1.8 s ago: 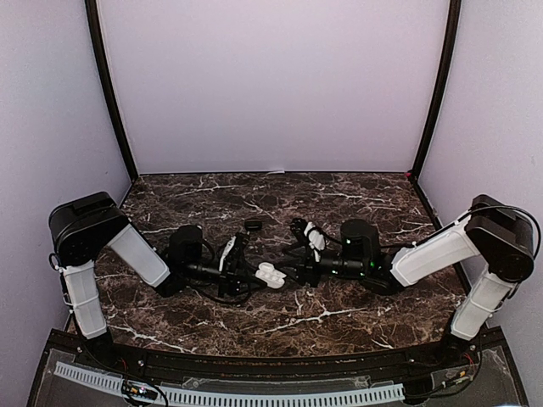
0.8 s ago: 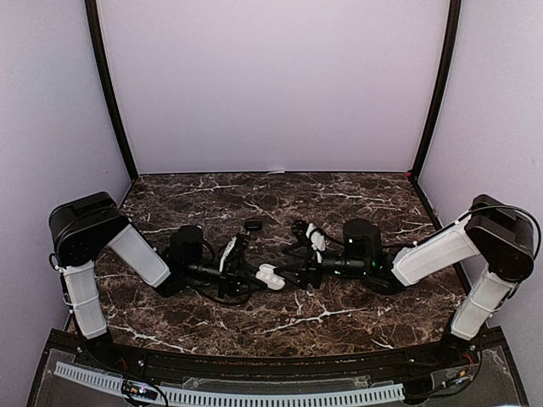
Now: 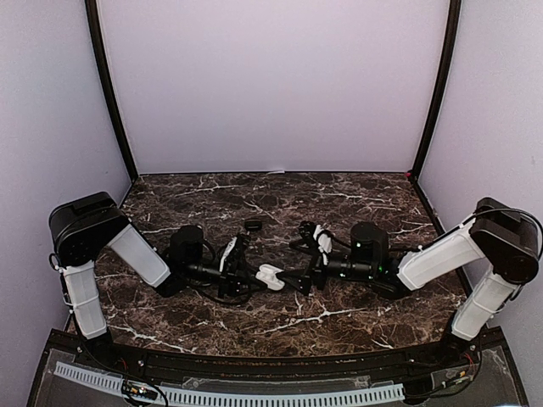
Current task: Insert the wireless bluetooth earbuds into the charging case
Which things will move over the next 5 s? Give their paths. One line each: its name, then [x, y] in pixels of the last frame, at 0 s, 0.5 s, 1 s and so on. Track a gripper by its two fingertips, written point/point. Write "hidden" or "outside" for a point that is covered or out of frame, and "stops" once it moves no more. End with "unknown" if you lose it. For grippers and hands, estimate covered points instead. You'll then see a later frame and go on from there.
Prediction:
white charging case: [270, 276] [254, 256] [228, 229] [205, 227] [190, 224] [177, 219] [168, 218] [181, 226] [205, 239] [229, 252] [243, 260]
white earbud: hidden hidden hidden [194, 264] [194, 264] [194, 264] hidden hidden hidden hidden [289, 296]
robot's left gripper: [266, 280]/[265, 287] [249, 260]/[249, 266] [223, 236]/[226, 240] [200, 237]/[204, 239] [187, 230]/[192, 231] [173, 226]/[179, 226] [164, 225]/[171, 225] [171, 231]/[178, 232] [206, 249]/[211, 252] [234, 261]/[237, 266] [238, 265]/[240, 270]
robot's right gripper: [278, 275]/[290, 246] [290, 258]/[306, 235] [273, 253]/[287, 235] [230, 280]/[245, 259] [203, 285]/[221, 263] [191, 275]/[209, 256] [187, 268]/[197, 258] [206, 271]/[212, 265] [268, 287]/[274, 281] [282, 284]/[294, 273] [286, 285]/[296, 274]

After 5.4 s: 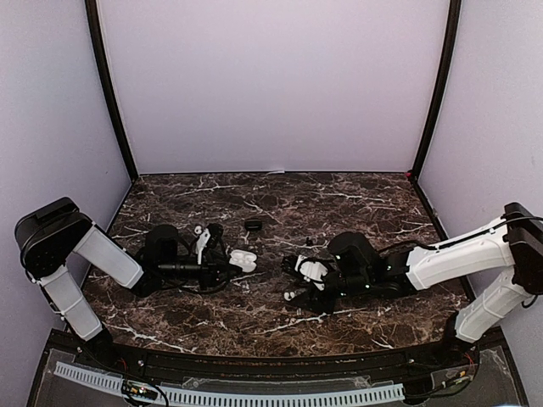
white charging case: [243, 260] [243, 262] [242, 263] [242, 263] [242, 263] [241, 263] [242, 267] [245, 280] stops
white earbud: [289, 296] hidden hidden hidden hidden hidden hidden [271, 283] [266, 284] [259, 285] [256, 285]
robot's left gripper: [238, 265]/[240, 271] [237, 266]/[240, 272] [237, 268]/[239, 274] [237, 268]/[239, 273] [237, 267]/[239, 273] [237, 267]/[239, 273] [240, 275]/[242, 282] [241, 285]/[242, 295] stops
robot's right gripper: [290, 303]/[295, 286] [293, 308]/[293, 297] [292, 305]/[291, 295] [289, 303]/[289, 292] [286, 299]/[286, 289] [285, 290]/[285, 289] [283, 280]/[283, 279] [279, 282]/[279, 282] [269, 287]/[269, 287] [263, 283]/[263, 282] [260, 282]/[260, 282]

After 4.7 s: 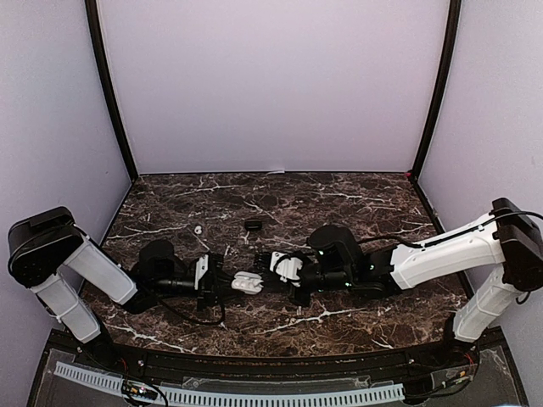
robot's right gripper: [262, 284]/[262, 283] [258, 283]/[259, 283] [257, 287]/[257, 287] [259, 291]/[261, 282] [274, 279]/[279, 264] [283, 253]/[307, 222] [281, 276]/[295, 246] [278, 285]/[288, 254] [276, 291]/[285, 259] stops

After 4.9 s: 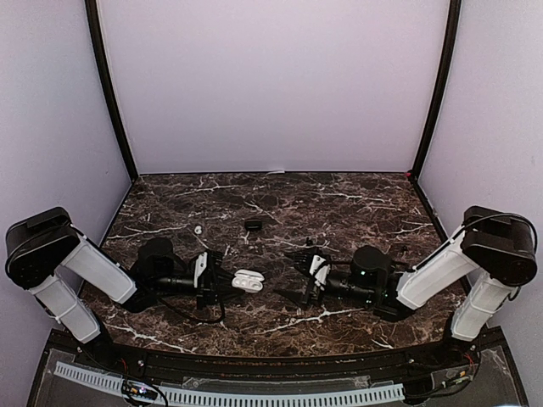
white charging case: [248, 281] [248, 273] [248, 266] [251, 259] [260, 263] [263, 265] [267, 265] [276, 260] [281, 256] stops
white earbud: [254, 285] [254, 277] [255, 269] [259, 262] [267, 266] [270, 268] [274, 268] [283, 264] [288, 261] stops
robot's left gripper: [243, 282]/[243, 292] [243, 273]/[244, 283] [244, 268]/[245, 277] [249, 262]/[249, 271] [256, 265]/[257, 275] [259, 267]/[259, 278] [257, 267]/[257, 279] [209, 230]/[221, 246] [172, 219]/[195, 217] [176, 214]/[194, 211] [189, 215]/[203, 213]
robot's right gripper: [274, 291]/[285, 256] [278, 298]/[289, 262] [278, 297]/[287, 266] [272, 288]/[275, 270] [271, 284]/[273, 267] [271, 279]/[271, 270] [272, 279]/[272, 270] [287, 273]/[288, 265] stops

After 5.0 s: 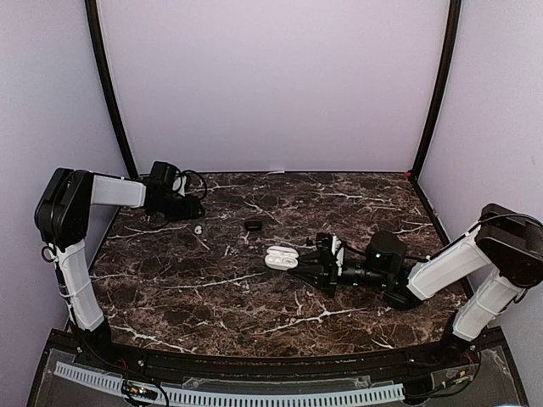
white charging case: [282, 259] [282, 260] [281, 261] [281, 261] [281, 260] [282, 259] [291, 262] [298, 266] stops
white earbud: [288, 263] [288, 264] [288, 265] [288, 265] [288, 264] [288, 264] [298, 266] [304, 270] stops
white earbud: [198, 230] [198, 230] hidden [199, 231] [210, 248] [227, 271] [244, 295] [247, 302] stops
robot's left gripper: [189, 215]/[203, 213] [190, 223]/[203, 222] [190, 228]/[201, 227] [195, 228]/[202, 228] [201, 234]/[208, 235] [225, 265]/[232, 267] [241, 290]/[249, 293] [236, 284]/[256, 291] [228, 289]/[242, 294] [231, 298]/[242, 302] [237, 298]/[246, 301]
robot's right gripper: [289, 270]/[291, 262] [290, 271]/[291, 263] [290, 273]/[291, 265] [289, 272]/[290, 265] [289, 272]/[290, 265] [290, 271]/[292, 264] [300, 272]/[302, 264] [306, 280]/[308, 273] stops

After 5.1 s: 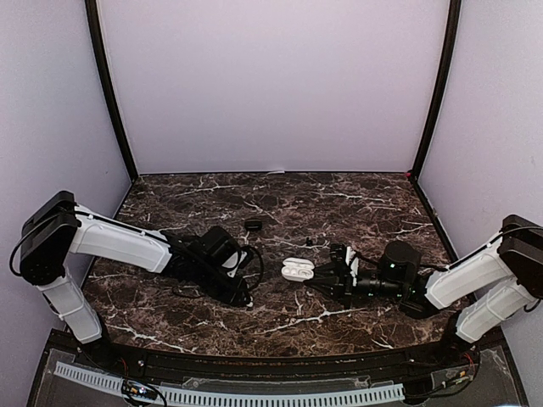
white charging case: [298, 270] [298, 270] [296, 270] [293, 274] [287, 279] [284, 283] stops
white earbud: [305, 274] [305, 274] [303, 274] [300, 278] [294, 283] [291, 287] stops
white earbud: [249, 303] [250, 302] [249, 302] [248, 296] [253, 281] [262, 273] [268, 276] [275, 285] stops
robot's left gripper: [239, 298]/[248, 301] [248, 297]/[252, 299] [247, 298]/[250, 299] [247, 293]/[249, 294] [245, 280]/[246, 282] [257, 268]/[258, 272] [264, 273]/[265, 277] [272, 283]/[272, 287] [271, 283]/[272, 287] [274, 283]/[274, 288] [274, 280]/[275, 291]
robot's right gripper: [305, 281]/[307, 274] [305, 281]/[307, 274] [305, 281]/[307, 274] [301, 284]/[303, 277] [296, 289]/[297, 282] [294, 293]/[295, 286] stops

